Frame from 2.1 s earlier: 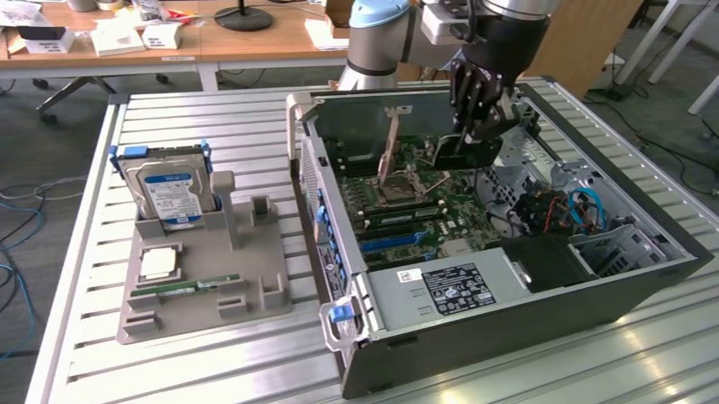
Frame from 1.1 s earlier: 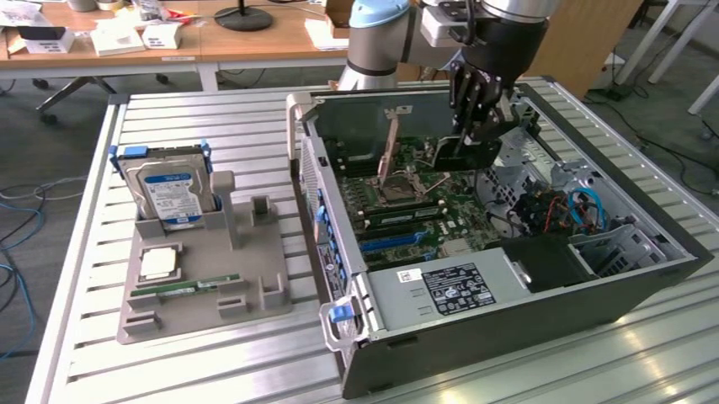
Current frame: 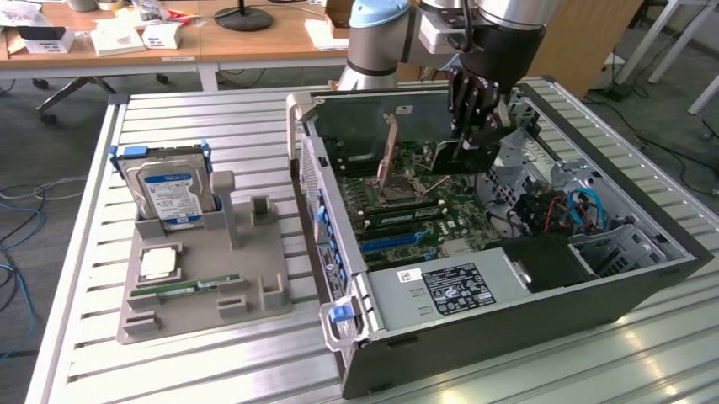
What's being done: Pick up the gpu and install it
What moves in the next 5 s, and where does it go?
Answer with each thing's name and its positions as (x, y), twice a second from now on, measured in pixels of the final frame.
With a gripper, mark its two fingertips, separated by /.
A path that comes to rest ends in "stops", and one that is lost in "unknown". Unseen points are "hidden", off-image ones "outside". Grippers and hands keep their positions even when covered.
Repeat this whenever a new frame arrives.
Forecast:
graphics card: (437, 157) (436, 159) (435, 161) (434, 163) (434, 165) (433, 166) (433, 168) stops
gripper: (455, 148)/(459, 156) (454, 149)/(459, 157) (453, 151)/(458, 159) (453, 153)/(457, 161) (452, 156)/(456, 164) (451, 157)/(455, 165) stops

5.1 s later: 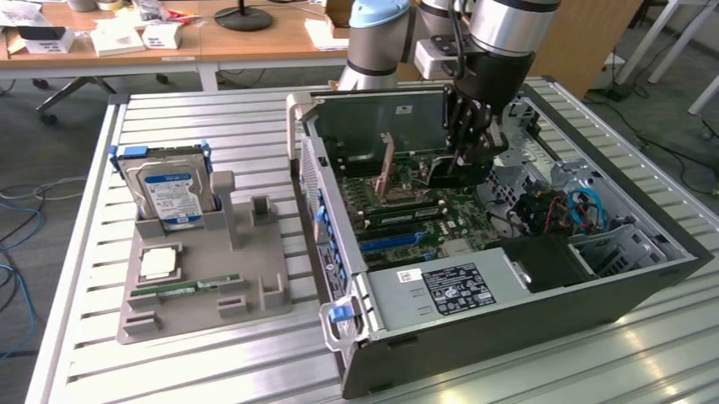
graphics card: (431, 172) (432, 174) (432, 176) (432, 178) (431, 180) (430, 182) (430, 184) stops
gripper: (450, 163)/(454, 171) (451, 165)/(455, 173) (451, 166)/(456, 174) (450, 168)/(455, 176) (450, 170)/(454, 178) (449, 171)/(453, 180) (448, 173)/(452, 181) (447, 175)/(452, 183) stops

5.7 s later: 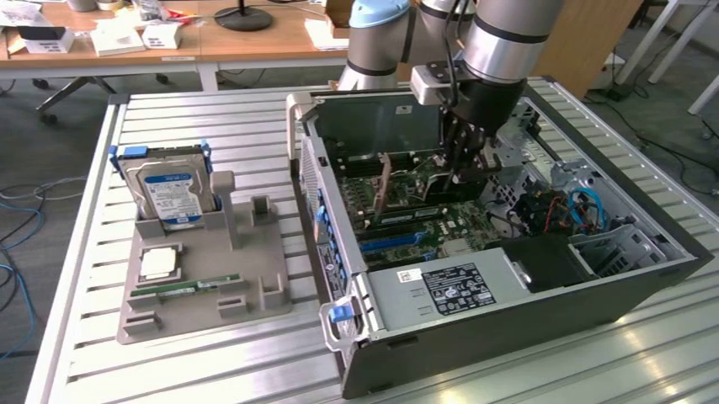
graphics card: (427, 190) (425, 190) (422, 191) (420, 191) (418, 192) (417, 195) stops
gripper: (446, 179)/(450, 187) (443, 180)/(447, 188) (440, 180)/(444, 188) (438, 181)/(442, 189) (436, 182)/(440, 190) (435, 185)/(439, 193) (434, 185)/(438, 193) (434, 185)/(438, 194) stops

